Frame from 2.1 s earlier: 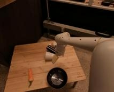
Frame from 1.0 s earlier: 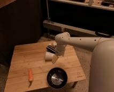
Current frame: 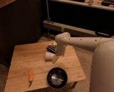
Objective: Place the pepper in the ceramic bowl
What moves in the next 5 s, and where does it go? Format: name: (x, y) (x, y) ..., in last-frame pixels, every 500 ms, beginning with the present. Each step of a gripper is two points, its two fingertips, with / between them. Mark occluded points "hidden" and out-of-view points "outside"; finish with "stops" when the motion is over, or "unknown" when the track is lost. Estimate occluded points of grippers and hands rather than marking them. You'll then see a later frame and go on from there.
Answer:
robot's right gripper: (53, 62)/(61, 56) (54, 59)/(66, 57) (49, 58)/(60, 57) (38, 65)/(50, 60) (25, 71)/(37, 63) (24, 71)/(36, 63) (26, 71)/(38, 64) (29, 69)/(40, 64) (25, 73)/(36, 68) (23, 79)/(34, 72) (22, 80)/(33, 74)

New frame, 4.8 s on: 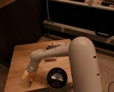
robot's right gripper: (22, 80)/(33, 73) (21, 82)/(32, 75) (22, 83)/(33, 75) (21, 83)/(33, 76) (22, 83)/(33, 75) (21, 78)/(32, 71) (20, 77)/(31, 70) (22, 78)/(32, 70) (22, 78)/(32, 70) (22, 79)/(32, 70) (24, 78)/(31, 72)

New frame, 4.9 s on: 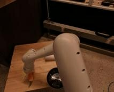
orange-red pepper: (31, 76) (30, 77) (30, 77) (29, 78) (29, 78) (29, 78) (30, 73) (34, 67) (41, 65) (49, 67) (56, 71)
robot's right gripper: (23, 79)/(32, 71) (26, 77)/(30, 74) (26, 78)/(30, 74) (26, 77)/(29, 74) (27, 76)/(28, 75) (27, 76)/(28, 75) (28, 71)/(29, 70) (32, 65)/(33, 64) (40, 62)/(41, 62) (48, 63)/(49, 63) (55, 68)/(55, 67)

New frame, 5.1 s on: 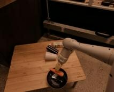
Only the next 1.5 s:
orange-red pepper: (58, 72) (59, 78) (58, 78) (59, 78)
robot's right gripper: (57, 70)/(57, 69) (57, 77)/(60, 72) (55, 78)/(59, 71) (55, 78)/(59, 71)

